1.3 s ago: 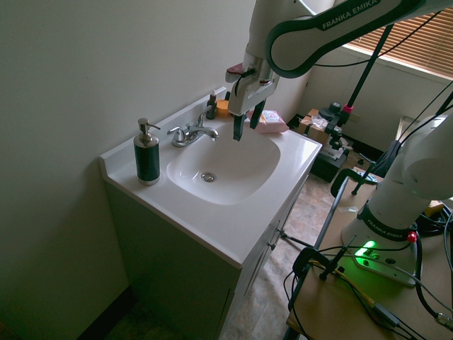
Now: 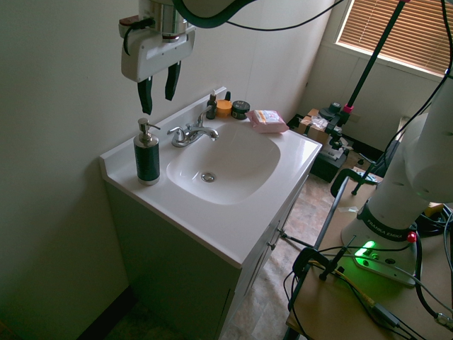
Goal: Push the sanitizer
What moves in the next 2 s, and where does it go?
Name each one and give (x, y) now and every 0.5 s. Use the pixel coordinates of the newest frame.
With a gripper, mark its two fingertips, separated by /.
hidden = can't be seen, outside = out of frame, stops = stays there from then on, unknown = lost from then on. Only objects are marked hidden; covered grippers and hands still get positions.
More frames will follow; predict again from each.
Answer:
robot gripper: (148, 114)/(169, 100) (142, 111)/(154, 104) (138, 116)/(144, 113) (140, 119)/(143, 118) (141, 121)/(145, 120)

